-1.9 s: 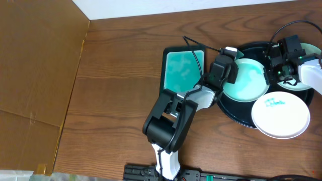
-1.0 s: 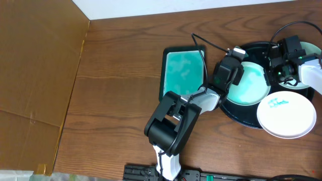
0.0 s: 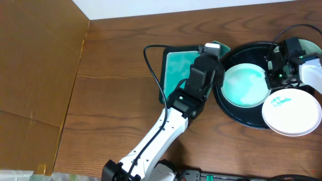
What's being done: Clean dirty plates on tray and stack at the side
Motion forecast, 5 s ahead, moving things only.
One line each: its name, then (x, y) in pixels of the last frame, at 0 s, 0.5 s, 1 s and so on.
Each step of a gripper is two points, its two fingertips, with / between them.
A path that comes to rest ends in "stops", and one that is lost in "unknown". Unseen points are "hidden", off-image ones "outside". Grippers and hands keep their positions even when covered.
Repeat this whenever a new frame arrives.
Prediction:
mint green plate: (246, 85) (250, 76) (252, 62) (253, 45) (254, 56) (262, 44) (305, 38) hidden hidden hidden hidden
green and yellow sponge: (218, 56) (192, 64) (179, 69) (173, 73) stops
left gripper: (213, 58)/(220, 60) (190, 63)/(196, 62) (176, 66)/(182, 65) (170, 69)/(176, 67) stops
right gripper: (265, 77)/(268, 79) (267, 67)/(271, 70) (265, 56)/(268, 59) (259, 44)/(263, 47) (258, 55)/(262, 58) (265, 49)/(269, 52) outside outside outside outside (311, 70)/(316, 72)

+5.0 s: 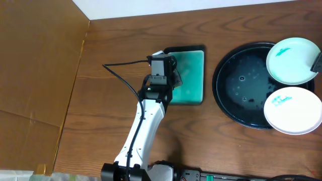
mint green plate: (294, 61) (286, 61) (259, 63) (250, 76) (249, 82) (248, 82) (248, 81) (248, 80) (246, 79) stops
green and yellow sponge: (173, 73) (173, 73) (174, 70) (195, 61) (224, 63) (237, 68) (236, 69) (233, 72) (230, 70) (234, 63) (237, 71)
left gripper: (170, 69)/(176, 67) (170, 68)/(176, 66) (170, 66)/(176, 64) (188, 59)/(194, 58) (216, 60)/(222, 61) (229, 65)/(235, 66) (230, 66)/(236, 67) (229, 69)/(235, 70) (227, 68)/(233, 69) (229, 61)/(235, 62) (231, 69)/(237, 69)
right gripper: (311, 70)/(316, 72) (301, 67)/(305, 70) (281, 61)/(285, 64) (270, 67)/(274, 70) (268, 76)/(272, 78) (268, 78)/(272, 80) (268, 77)/(272, 79) stops

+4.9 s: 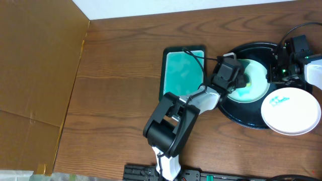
mint green plate: (245, 81) (245, 81) (246, 80) (245, 81) (245, 81) (248, 79) (261, 65) (266, 54) (283, 46) (300, 39) hidden
green and yellow sponge: (242, 73) (215, 64) (190, 64) (185, 68) stops
left gripper: (236, 70)/(242, 70) (211, 62)/(217, 62) (187, 61)/(193, 60) (182, 64)/(188, 62) (183, 64)/(189, 63) stops
right gripper: (266, 76)/(269, 78) (270, 73)/(274, 77) (270, 64)/(275, 73) (266, 66)/(270, 73) (262, 72)/(266, 75) (260, 71)/(264, 74) (261, 61)/(265, 64) (268, 54)/(272, 57) (295, 48)/(297, 51) (321, 41)/(321, 44) outside

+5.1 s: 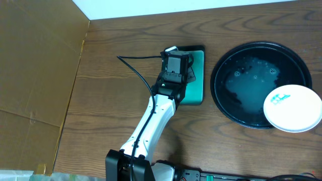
white plate: (293, 109) (293, 109) (293, 109) (293, 109) (293, 109) (284, 104) (273, 96) (264, 88) (258, 81) stops
green and yellow sponge: (185, 69) (185, 69) (185, 69) (185, 69) (185, 69) (185, 69) (198, 67) (219, 63) (238, 62) (248, 69) (249, 75)
left gripper: (184, 66)/(190, 64) (184, 66)/(190, 64) (184, 66)/(190, 64) (184, 66)/(190, 64) (184, 66)/(190, 64) (184, 66)/(190, 64) (195, 64)/(201, 63) (215, 62)/(221, 61) (232, 61)/(238, 61) (242, 67)/(248, 68) (243, 72)/(249, 73)
right gripper: outside outside outside (302, 114)/(311, 117) (296, 118)/(305, 123) (296, 113)/(302, 117) (292, 103)/(296, 106) (284, 94)/(288, 97) (277, 86)/(281, 88) (279, 82)/(282, 85) (277, 81)/(280, 84)

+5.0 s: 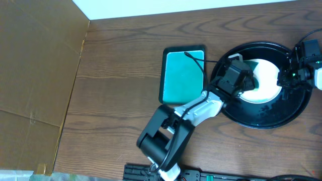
white plate: (257, 81) (256, 81) (255, 81) (255, 81) (254, 81) (254, 80) (256, 76) (258, 67) (262, 56) (261, 55) (257, 61)
green and yellow sponge: (250, 75) (242, 76) (240, 76) (239, 75) (238, 72) (222, 64) (193, 73) (185, 75) stops
left gripper: (243, 72)/(250, 73) (239, 73)/(245, 74) (237, 73)/(243, 74) (236, 73)/(242, 74) (233, 71)/(239, 72) (218, 65)/(224, 66) (188, 66)/(194, 65) (176, 65)/(184, 63) (171, 63)/(181, 60) (169, 61)/(180, 58) (169, 61)/(180, 58)
right gripper: (277, 81)/(280, 84) (276, 82)/(279, 85) (275, 82)/(278, 85) (275, 83)/(278, 85) (274, 83)/(277, 85) (273, 80)/(276, 82) (270, 68)/(273, 71) (265, 60)/(269, 63) (259, 54)/(263, 57) (255, 54)/(259, 57) (253, 60)/(257, 63)

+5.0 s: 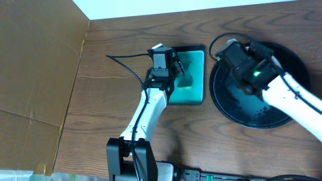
right gripper: (253, 60)/(257, 63) (267, 50)/(271, 54) outside outside outside (307, 80)/(319, 82) (306, 78)/(319, 83) (306, 90)/(321, 94) (308, 101)/(321, 104) (309, 103)/(321, 105) (309, 104)/(321, 106)

